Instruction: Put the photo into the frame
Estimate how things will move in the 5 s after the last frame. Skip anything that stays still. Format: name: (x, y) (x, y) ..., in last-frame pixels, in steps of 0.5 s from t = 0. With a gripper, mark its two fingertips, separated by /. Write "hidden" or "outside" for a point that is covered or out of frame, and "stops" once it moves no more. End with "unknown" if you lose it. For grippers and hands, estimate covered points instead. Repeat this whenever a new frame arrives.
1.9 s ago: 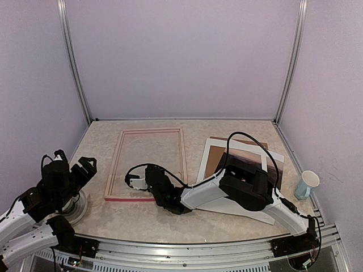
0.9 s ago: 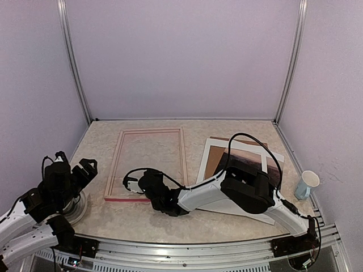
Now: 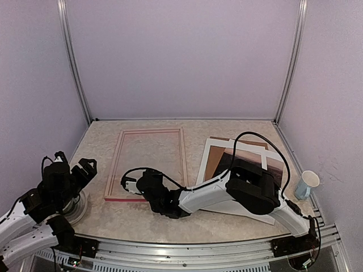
pink wooden picture frame: (149, 163) (149, 163) (149, 163) (149, 163) (151, 163) (152, 163) (152, 163) (153, 163) (154, 163) (154, 163) (157, 162)
clear plastic pane: (149, 161) (149, 162) (149, 162) (149, 162) (151, 162) (152, 162) (152, 162) (153, 162) (154, 162) (154, 162) (157, 162)
robot's right gripper: (148, 171)/(148, 171) (148, 175)/(148, 174) (148, 177)/(148, 177) (150, 178)/(150, 178) (151, 179)/(151, 179) (152, 177)/(152, 177) (152, 175)/(152, 175) (154, 177)/(154, 177) (154, 175)/(154, 175) (154, 175)/(154, 175) (156, 177)/(156, 177)

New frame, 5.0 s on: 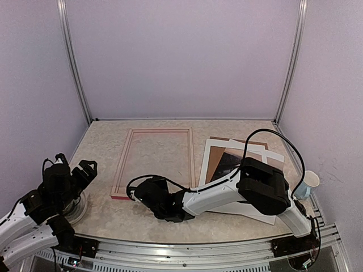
robot's right gripper: (156, 177)/(156, 177) (158, 178)/(158, 178) (158, 177)/(158, 177) (162, 174)/(161, 168) (166, 175)/(165, 163) (172, 183)/(173, 164) (171, 179)/(175, 161) (175, 178)/(177, 167) (177, 174)/(178, 172) (176, 170)/(176, 169) (174, 160)/(174, 160)

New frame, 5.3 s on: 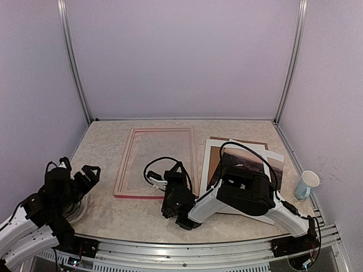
clear plastic pane: (163, 157) (165, 147) (164, 146) (161, 149) (152, 155) (159, 160) stops
robot's right gripper: (180, 163)/(180, 163) (180, 154)/(180, 154) (173, 143)/(174, 143) (174, 161)/(174, 159) (148, 165)/(147, 160) (162, 176)/(162, 174) (162, 168)/(162, 168) (160, 167)/(160, 167) (161, 172)/(161, 172) (161, 172)/(161, 172) (161, 174)/(161, 168)

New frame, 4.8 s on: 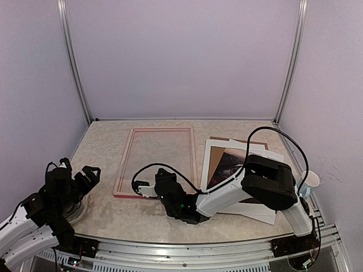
robot's left gripper: (87, 183)/(99, 170) (87, 183)/(99, 170) (86, 183)/(99, 170) (86, 183)/(99, 169) (86, 183)/(98, 169) (86, 183)/(98, 169) (87, 183)/(98, 169) (87, 183)/(98, 169) (87, 183)/(98, 169) (89, 176)/(103, 163) (91, 171)/(104, 157)
robot's right gripper: (161, 170)/(161, 170) (161, 181)/(160, 165) (157, 187)/(157, 166) (159, 192)/(159, 169) (158, 190)/(159, 167) (157, 191)/(158, 168) (156, 190)/(157, 167) (152, 191)/(153, 166) (158, 184)/(164, 160) (185, 138)/(205, 128) (197, 127)/(215, 123)

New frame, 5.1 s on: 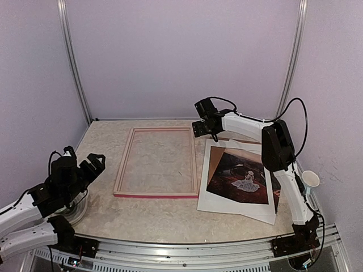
robot's left gripper: (91, 171)/(103, 156) (90, 173)/(102, 158) (90, 173)/(102, 159) (90, 174)/(103, 159) (91, 176)/(103, 161) (91, 176)/(103, 162) (93, 176)/(106, 162) (109, 155)/(126, 144) (131, 134)/(149, 127) (130, 139)/(145, 134) (130, 142)/(145, 139)
robot's right gripper: (198, 130)/(216, 127) (196, 138)/(213, 134) (192, 142)/(208, 137) (192, 140)/(209, 135) (185, 140)/(202, 134) (185, 146)/(201, 140) (182, 137)/(200, 133) (194, 157)/(213, 151) (203, 154)/(224, 148) (206, 158)/(227, 152) (206, 157)/(226, 152)

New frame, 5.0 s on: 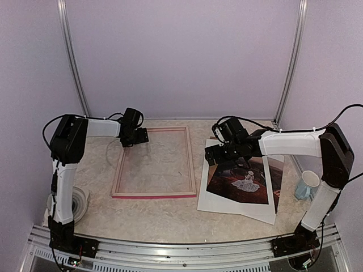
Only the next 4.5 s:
robot's left gripper: (130, 142)/(145, 139) (129, 143)/(144, 139) (130, 143)/(145, 140) (130, 153)/(149, 151) (117, 165)/(138, 163) (118, 174)/(139, 175) (120, 176)/(141, 177) (120, 178)/(141, 177) (121, 182)/(143, 181) (123, 181)/(144, 179)
robot's right gripper: (206, 157)/(226, 152) (205, 158)/(226, 152) (206, 158)/(226, 152) (215, 157)/(235, 154) stops

